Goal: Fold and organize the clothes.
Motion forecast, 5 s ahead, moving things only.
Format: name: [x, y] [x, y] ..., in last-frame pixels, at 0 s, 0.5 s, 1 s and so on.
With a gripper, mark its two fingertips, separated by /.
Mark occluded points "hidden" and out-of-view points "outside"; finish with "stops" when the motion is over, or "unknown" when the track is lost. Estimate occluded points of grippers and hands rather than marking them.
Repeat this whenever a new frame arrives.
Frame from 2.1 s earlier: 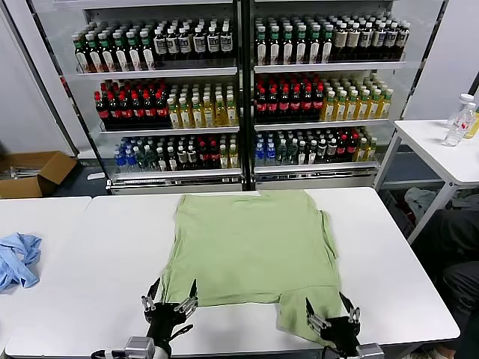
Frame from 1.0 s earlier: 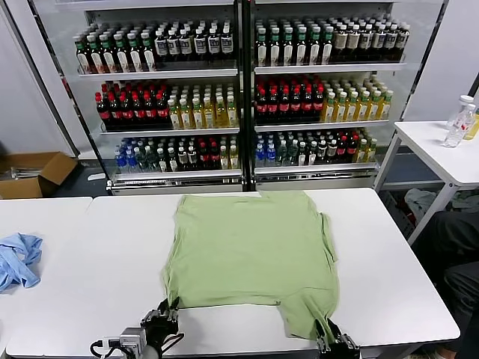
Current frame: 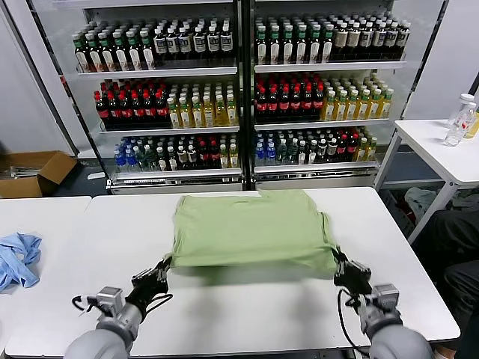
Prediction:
light green shirt: [254, 232] [253, 229] [253, 229] [253, 230] [254, 233] [255, 258] [256, 275] stops
robot's left gripper: [171, 254]/[173, 254] [182, 240]/[188, 241] [164, 248]/[186, 252] [174, 255]/[184, 257] [179, 264]/[180, 264] [164, 297]/[166, 297] [142, 293]/[159, 295] [144, 249]/[172, 252] [157, 236]/[181, 240] [172, 241]/[181, 243] [174, 243]/[175, 243]
robot's right gripper: [331, 236]/[329, 236] [323, 222]/[315, 224] [340, 238]/[317, 244] [337, 253]/[321, 256] [333, 262]/[331, 263] [344, 293]/[341, 294] [357, 263]/[336, 268] [333, 219]/[308, 223] [307, 209]/[284, 212] [291, 214]/[282, 215] [287, 201]/[286, 202]

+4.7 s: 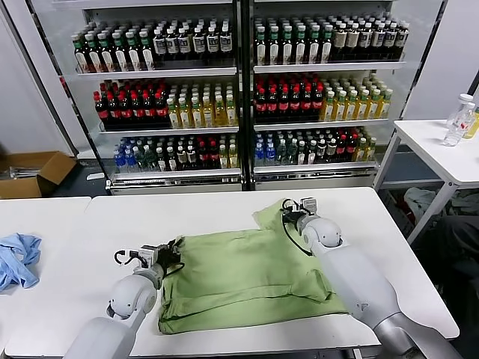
light green shirt: [256, 274] [257, 274] [259, 281] [260, 290] [244, 288] [228, 285] [213, 283] [209, 278] [211, 277] stops
robot's left gripper: [176, 244]/[179, 245] [171, 238]/[172, 238] [175, 248]/[176, 248] [175, 269]/[180, 271] [163, 280]/[187, 283] [171, 292]/[183, 292] [126, 272]/[128, 272] [134, 244]/[137, 244] [214, 247]/[218, 247] [218, 250]/[238, 252] [158, 259]/[186, 258]
robot's right gripper: [288, 213]/[282, 213] [292, 197]/[291, 197] [313, 217]/[312, 217] [326, 248]/[317, 249] [338, 261]/[312, 265] [342, 262]/[313, 267] [342, 259]/[314, 263] [341, 261]/[312, 265] [343, 259]/[315, 263] [342, 260]/[314, 264] [341, 262]/[313, 266]

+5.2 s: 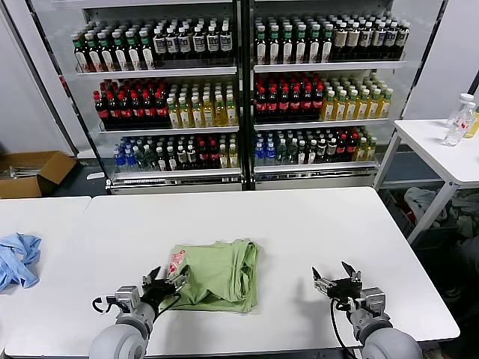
light green shirt: [214, 277] [219, 277] [208, 273] [206, 268] [219, 262] [231, 257] [236, 255] [236, 255] [236, 253] stops
robot's left gripper: [160, 266]/[187, 265] [182, 270]/[192, 268] [188, 260]/[189, 259] [117, 237]/[118, 236] [177, 227]/[179, 226] [265, 242]/[270, 241] [257, 236]/[277, 235] [186, 251]/[213, 248] [170, 259]/[198, 256] [165, 257]/[194, 256] [165, 258]/[196, 258]
robot's right gripper: [342, 263]/[313, 267] [343, 265]/[314, 269] [343, 265]/[314, 269] [337, 260]/[308, 264] [335, 256]/[305, 260] [341, 249]/[311, 254] [330, 248]/[301, 250] [291, 251]/[267, 248] [275, 239]/[266, 238] [279, 224]/[272, 225] [310, 229]/[285, 236]

